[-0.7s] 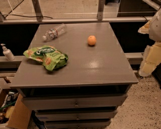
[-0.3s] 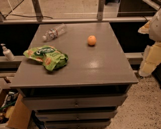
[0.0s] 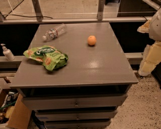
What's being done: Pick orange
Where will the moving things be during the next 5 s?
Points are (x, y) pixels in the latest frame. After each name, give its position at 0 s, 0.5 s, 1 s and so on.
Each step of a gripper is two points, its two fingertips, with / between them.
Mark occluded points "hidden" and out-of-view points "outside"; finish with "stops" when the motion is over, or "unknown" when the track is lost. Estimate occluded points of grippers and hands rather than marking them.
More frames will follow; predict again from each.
robot gripper: (143, 74)/(138, 30) (136, 70)/(133, 30) (128, 66)/(127, 30) (121, 61)/(123, 30) (117, 57)/(120, 30) (114, 56)/(118, 30) (106, 55)/(110, 32) (99, 55)/(104, 33) (96, 53)/(101, 33) (94, 52)/(98, 33) (92, 50)/(96, 33)

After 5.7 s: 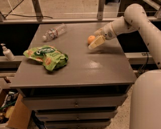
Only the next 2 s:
orange: (92, 41) (92, 41) (94, 41) (95, 38) (93, 34)
robot gripper: (90, 48)/(95, 34) (90, 45)/(93, 37) (91, 44)/(93, 38) (92, 42)/(94, 35) (90, 38)/(93, 31)

